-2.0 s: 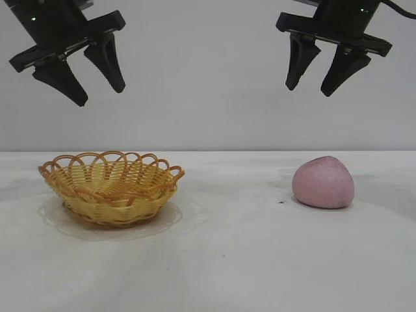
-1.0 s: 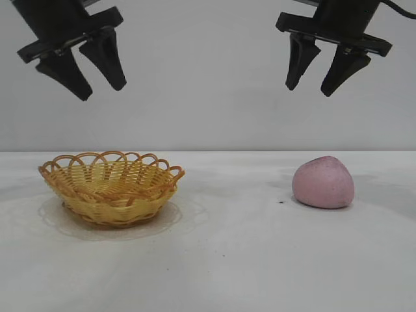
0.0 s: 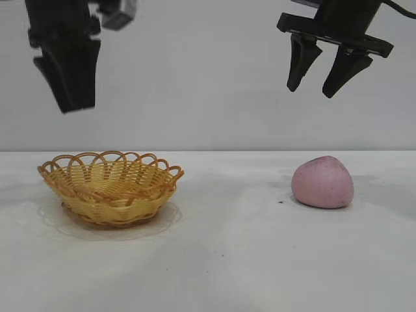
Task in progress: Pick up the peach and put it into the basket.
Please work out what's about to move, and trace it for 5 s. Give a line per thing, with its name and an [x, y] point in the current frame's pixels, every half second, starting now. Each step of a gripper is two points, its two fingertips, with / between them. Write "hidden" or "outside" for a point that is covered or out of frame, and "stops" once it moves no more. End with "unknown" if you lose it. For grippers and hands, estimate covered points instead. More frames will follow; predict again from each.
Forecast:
yellow wicker basket: [111, 189] [111, 189] [110, 189] [123, 175] [164, 147] [188, 133] [200, 152] [200, 167] [197, 181] stops
left gripper: [73, 111]/[84, 107] [75, 147]/[85, 146] [84, 173]/[89, 174] [95, 165]/[99, 165] [115, 141]/[121, 139] [119, 131]/[129, 127] [131, 159]/[140, 153] [132, 175]/[145, 166] [114, 188]/[157, 163] [61, 167]/[121, 148] [28, 113]/[75, 116]

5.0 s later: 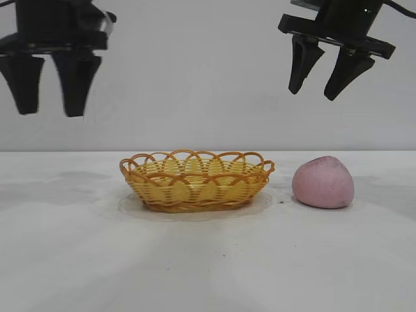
right gripper: [293, 93]/[330, 99] [293, 93]/[330, 100] [294, 94]/[330, 100] [294, 94]/[331, 100] [295, 94]/[332, 101] [297, 95]/[334, 101] [299, 96]/[336, 101] [314, 71]/[351, 75] [309, 68]/[346, 74] [302, 123]/[326, 122] [311, 159]/[334, 157]

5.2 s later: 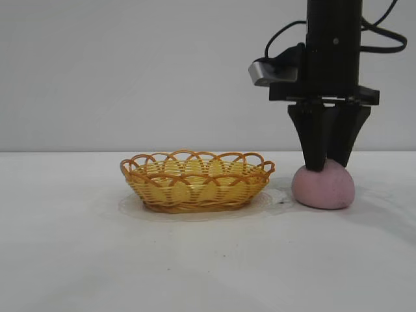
pink peach: [323, 184] [324, 182] [291, 116] [234, 117] [211, 146] [196, 162] [196, 174] stops
right gripper: [315, 170]/[337, 168] [324, 175]/[332, 170] [293, 105]/[300, 101] [235, 104]/[244, 100] [212, 135]/[221, 130] [195, 144]/[210, 141] [200, 136]/[223, 136] [248, 109]/[268, 110] [348, 98]/[371, 99] [376, 58]/[409, 61] [382, 17]/[415, 21]

